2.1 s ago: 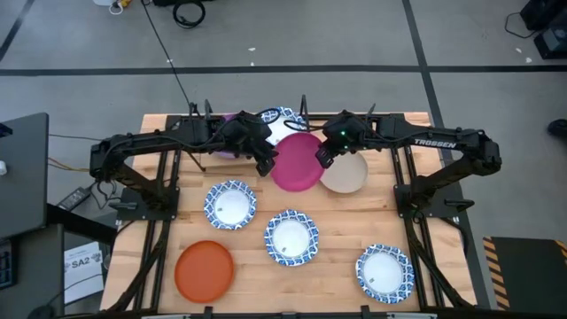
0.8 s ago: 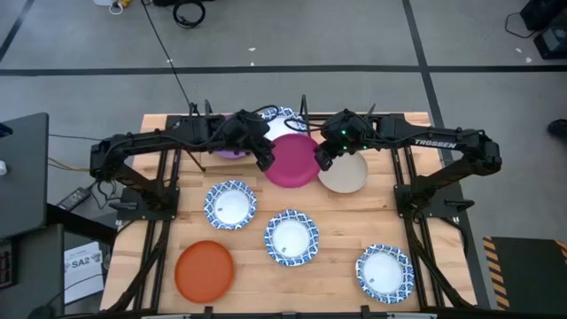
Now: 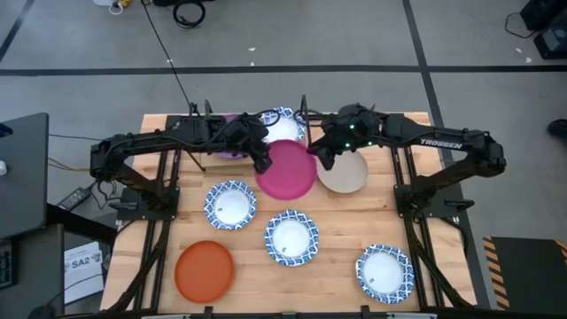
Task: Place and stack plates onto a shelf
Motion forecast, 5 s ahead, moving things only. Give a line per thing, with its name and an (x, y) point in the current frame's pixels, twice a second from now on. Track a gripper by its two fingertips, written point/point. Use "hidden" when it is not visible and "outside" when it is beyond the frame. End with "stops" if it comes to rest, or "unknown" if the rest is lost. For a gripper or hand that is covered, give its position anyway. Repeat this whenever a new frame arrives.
pink plate: (286, 169) (276, 183) (265, 172) (256, 152) (242, 128) (232, 118) (232, 123) (231, 128) (232, 130) stops
robot's left gripper: (269, 147)/(269, 148) (264, 158)/(265, 158) (256, 147)/(256, 148) (243, 130)/(244, 130) (225, 110)/(225, 110) (212, 102)/(212, 102) (215, 110)/(216, 110) (214, 114)/(214, 114) (215, 116)/(216, 116) stops
robot's right gripper: (307, 151)/(310, 146) (323, 131)/(326, 127) (337, 135)/(340, 131) stops

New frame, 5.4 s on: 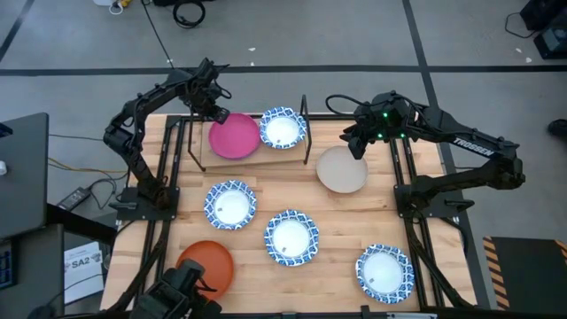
robot's left gripper: (213, 117)/(219, 120) (214, 117)/(220, 120) (220, 116)/(225, 120) (239, 131)/(241, 138) (252, 156)/(251, 164) (245, 177)/(241, 184) (242, 179)/(239, 186) (241, 182)/(238, 189) stops

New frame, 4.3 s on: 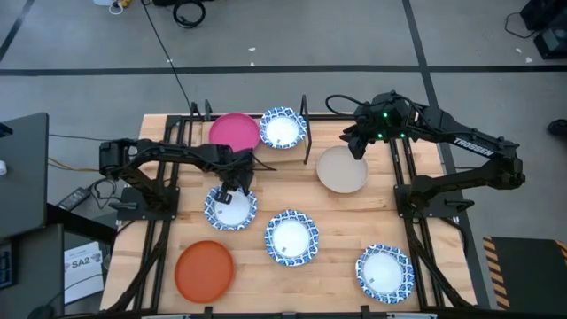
blue patterned paper plate: (230, 206) (233, 204) (242, 198) (268, 171) (268, 158) (269, 154) (270, 150) (270, 151) (271, 155) (272, 155) (273, 147)
robot's left gripper: (240, 184)/(239, 186) (239, 185)/(239, 185) (245, 175)/(245, 175) (262, 146)/(262, 147) (260, 134)/(260, 134) (259, 130)/(259, 130) (258, 132)/(259, 132) (259, 136)/(259, 136) stops
robot's right gripper: (339, 138)/(343, 133) (338, 141)/(341, 136) (335, 146)/(338, 141) (311, 146)/(314, 140) (300, 147)/(303, 142) (291, 150)/(294, 145) (290, 142)/(294, 137) (292, 139)/(296, 134) (290, 143)/(294, 137) stops

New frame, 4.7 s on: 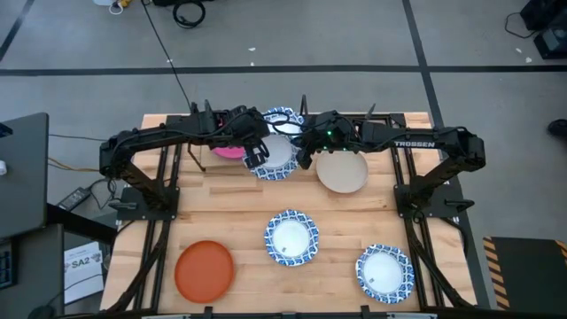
blue patterned paper plate: (272, 154) (274, 143) (276, 131) (277, 120) (278, 121) (280, 122) (280, 123) (281, 124) (283, 126) stops
robot's left gripper: (261, 137)/(261, 138) (258, 134)/(261, 141) (241, 139)/(244, 146) (241, 152)/(244, 159) (239, 164)/(242, 172) stops
robot's right gripper: (292, 141)/(292, 140) (292, 140)/(292, 140) (295, 123)/(295, 123) (295, 112)/(295, 112) (298, 113)/(298, 113) (297, 113)/(297, 113) (297, 114)/(297, 114) (299, 116)/(299, 116) (297, 116)/(300, 115) (295, 116)/(300, 114) (298, 110)/(303, 108)

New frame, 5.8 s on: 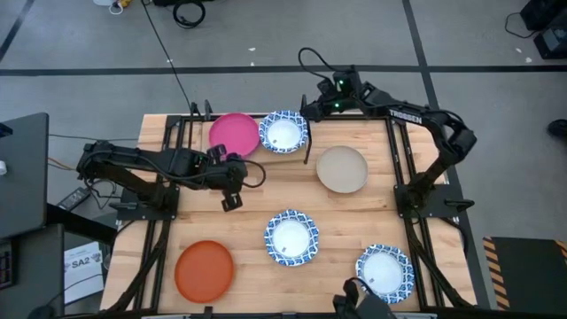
orange plate: (204, 271) (204, 271) (204, 271) (204, 271) (204, 271) (204, 271) (206, 272) (214, 274) (216, 279) (215, 278) (223, 248)
robot's left gripper: (239, 174)/(242, 181) (236, 201)/(236, 209) (232, 221)/(231, 229) (224, 232)/(223, 240) (222, 239)/(221, 246) (224, 241)/(222, 248) (224, 241)/(223, 248) (224, 244)/(224, 246) (223, 248)/(223, 248) (223, 249)/(223, 249) (232, 223)/(232, 224)
robot's right gripper: (299, 111)/(303, 108) (300, 119)/(303, 114) (297, 168)/(298, 160) (299, 205)/(298, 196) stops

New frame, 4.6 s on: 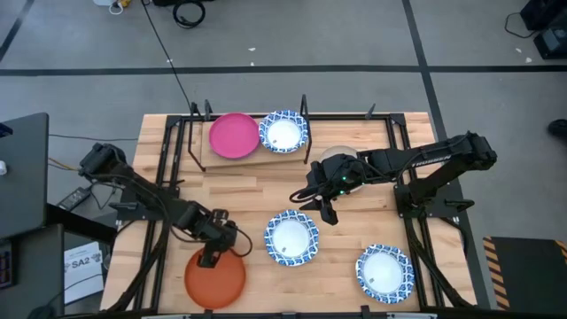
orange plate: (214, 277) (225, 240) (233, 190) (235, 142) (231, 129) (233, 133) stops
robot's left gripper: (224, 246)/(224, 246) (235, 214)/(235, 214) (241, 159)/(241, 160) (227, 116)/(228, 117) (219, 107)/(219, 107) (221, 110)/(221, 111) (221, 110)/(222, 111) (218, 108)/(220, 111) (217, 107)/(220, 112) (233, 118)/(236, 123) (255, 148)/(256, 154)

